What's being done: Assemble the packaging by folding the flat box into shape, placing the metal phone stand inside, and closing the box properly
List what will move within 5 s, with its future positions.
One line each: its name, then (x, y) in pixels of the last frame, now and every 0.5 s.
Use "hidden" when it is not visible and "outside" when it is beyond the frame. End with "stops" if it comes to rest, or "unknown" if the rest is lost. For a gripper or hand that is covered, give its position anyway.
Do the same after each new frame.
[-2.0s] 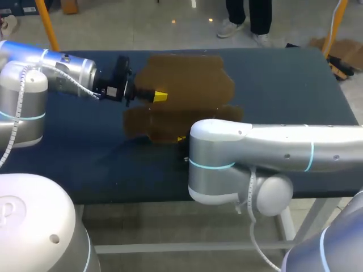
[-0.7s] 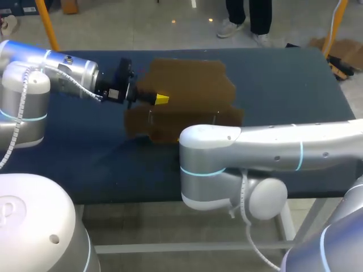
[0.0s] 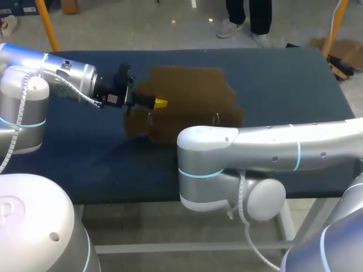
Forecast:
robot's right gripper: (183, 140) (183, 140) (182, 140) (182, 140) (182, 140) (182, 140) (184, 136) (190, 137) (213, 137) (224, 133) (245, 131)

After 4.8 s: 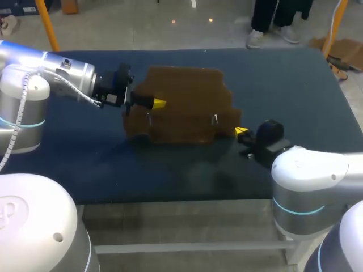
robot's right gripper: (239, 132) (250, 133) (261, 139) (269, 138) (260, 133) (252, 131) (246, 126) (240, 122) (236, 123) (235, 126) (231, 129)

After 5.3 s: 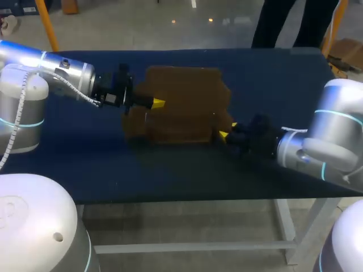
robot's right gripper: (228, 130) (224, 133) (221, 133) (220, 136) (220, 135) (217, 133) (216, 133) (213, 133) (212, 134) (215, 137) (220, 141)

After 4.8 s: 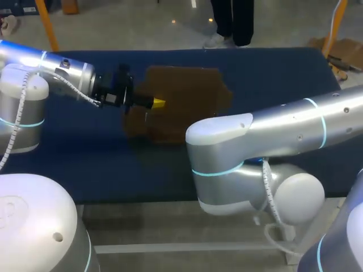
robot's right gripper: (220, 139) (223, 144) (232, 141) (232, 138) (233, 136) (232, 135) (233, 134) (230, 133) (223, 132) (218, 131) (218, 128)

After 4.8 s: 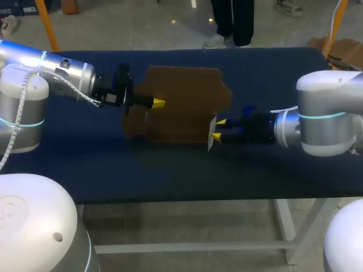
robot's right gripper: (219, 130) (216, 127) (215, 127) (213, 126) (213, 125) (212, 124) (211, 121) (210, 119) (210, 119) (208, 118) (209, 115)

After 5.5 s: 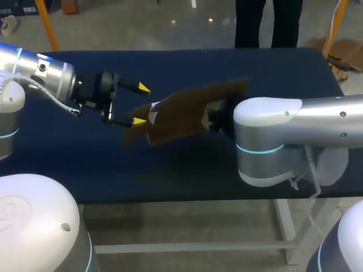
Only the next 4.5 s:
brown cardboard box: (185, 112) (193, 109) (200, 104) (200, 101) (199, 95) (199, 88) (189, 87) (184, 88) (183, 96) (182, 100)
robot's left gripper: (142, 106) (128, 108) (121, 111) (117, 110) (114, 110) (112, 111) (113, 109) (110, 110) (114, 115) (114, 116)
robot's right gripper: (213, 112) (216, 112) (218, 111) (220, 111) (219, 112) (223, 111) (221, 112) (222, 116) (223, 125) (224, 129)

